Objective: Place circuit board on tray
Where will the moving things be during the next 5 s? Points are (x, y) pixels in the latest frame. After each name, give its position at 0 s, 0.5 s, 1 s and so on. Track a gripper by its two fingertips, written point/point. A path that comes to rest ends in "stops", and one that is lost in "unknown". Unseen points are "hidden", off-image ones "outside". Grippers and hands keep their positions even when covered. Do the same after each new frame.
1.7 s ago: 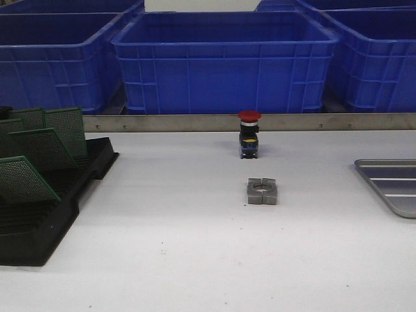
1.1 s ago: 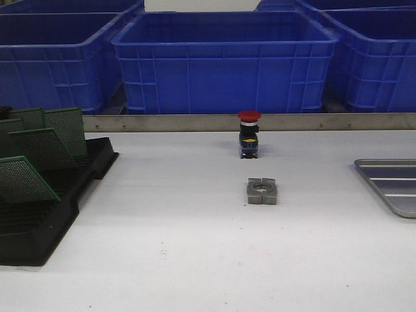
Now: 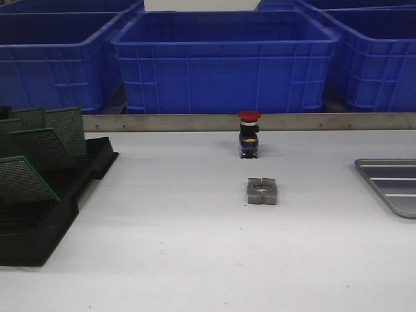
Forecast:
green perforated circuit board: (21, 181) (42, 151) (63, 121) (84, 90) (177, 76) (186, 69) (186, 69) (186, 69) (186, 69) (186, 68) (187, 73)
robot's left gripper: outside (39, 184)/(29, 210) (40, 182)/(40, 183) (99, 95)/(99, 96) (197, 71)/(196, 72) (200, 65)/(200, 65) (201, 64)/(201, 64) (201, 64)/(201, 64) (201, 64)/(201, 64) (201, 64)/(201, 64) (202, 56)/(201, 68)
robot's right gripper: outside outside outside outside outside outside outside outside (281, 64)/(290, 44) (170, 105)/(179, 95) (174, 108)/(174, 108)

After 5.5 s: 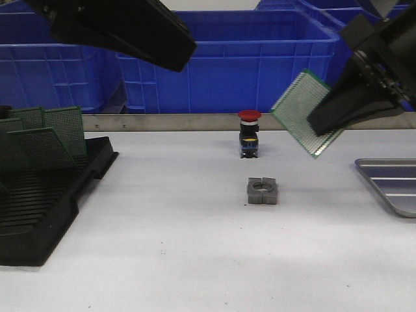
green perforated circuit board: (311, 114) (398, 166) (398, 179) (398, 187) stops
green perforated circuit board: (43, 151) (43, 151) (43, 151) (43, 151) (43, 151) (42, 145) (66, 138) (123, 124) (159, 102) stops
robot's left gripper: (204, 47)/(206, 60) (204, 47)/(207, 59) (199, 46)/(205, 61) (121, 63)/(125, 89) (68, 119)/(67, 148) (75, 161)/(76, 166) (89, 124)/(89, 125) (153, 120)/(153, 121) (188, 75)/(188, 76) stops
robot's right gripper: (304, 138)/(304, 138) (404, 188)/(404, 188) (408, 190)/outside outside outside outside outside (326, 44)/(344, 36) (235, 83)/(243, 69) (155, 128)/(188, 121) (166, 124)/(168, 124)

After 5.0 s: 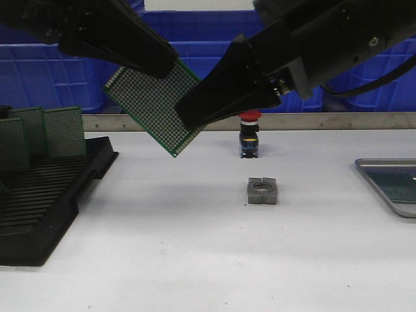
green perforated circuit board: (162, 102) (182, 121) (268, 133) (387, 139) (412, 175) (408, 184) stops
robot's left gripper: (190, 74)/(189, 75) (196, 65)/(187, 74) (197, 64)/(188, 73) (197, 64)/(188, 73) (197, 64)/(188, 73) (197, 63)/(189, 70) (184, 64)/(184, 64) (90, 13)/(91, 13) outside outside outside
robot's right gripper: (166, 124)/(168, 124) (163, 130)/(164, 130) (260, 155)/(261, 155) (410, 159)/(411, 160) outside outside outside outside outside outside outside

